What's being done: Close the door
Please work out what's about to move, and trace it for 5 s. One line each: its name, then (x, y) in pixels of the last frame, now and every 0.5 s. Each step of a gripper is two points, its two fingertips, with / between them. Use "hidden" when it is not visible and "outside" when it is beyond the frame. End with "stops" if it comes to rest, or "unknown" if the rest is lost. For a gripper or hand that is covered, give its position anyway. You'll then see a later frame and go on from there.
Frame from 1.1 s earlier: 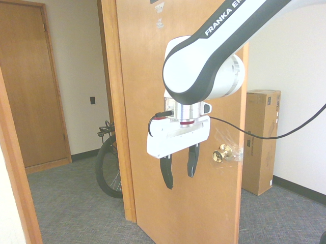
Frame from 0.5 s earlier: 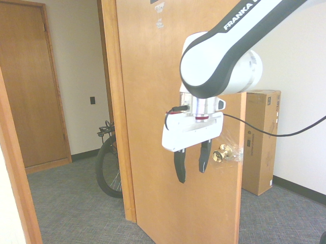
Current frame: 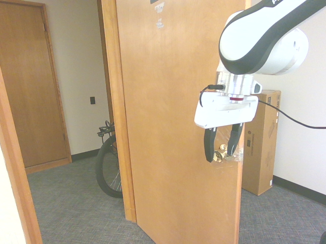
wooden door with brass knob: (182, 121) (182, 121) (182, 121) (182, 121) (182, 121) (181, 121) (163, 120) (133, 119) (107, 118) (102, 118) (99, 118)
robot gripper: (210, 162)/(230, 156) (243, 148)/(264, 145) (259, 133)/(280, 134) (274, 118)/(295, 122) (259, 114)/(279, 119) (238, 112)/(255, 119) (197, 114)/(216, 120) (143, 117)/(166, 121) (98, 122)/(123, 124) (89, 130)/(114, 131) (89, 133)/(110, 135)

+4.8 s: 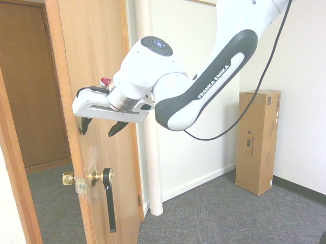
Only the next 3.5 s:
wooden door with brass knob: (99, 118) (100, 118) (101, 118) (101, 118) (98, 118) (92, 118) (84, 118) (76, 118)
robot gripper: (84, 135)/(108, 136) (97, 129)/(113, 132) (101, 124)/(109, 127) (91, 120)/(95, 121) (84, 125)/(86, 126) (75, 135)/(77, 136) (62, 140)/(64, 141) (48, 135)/(50, 136)

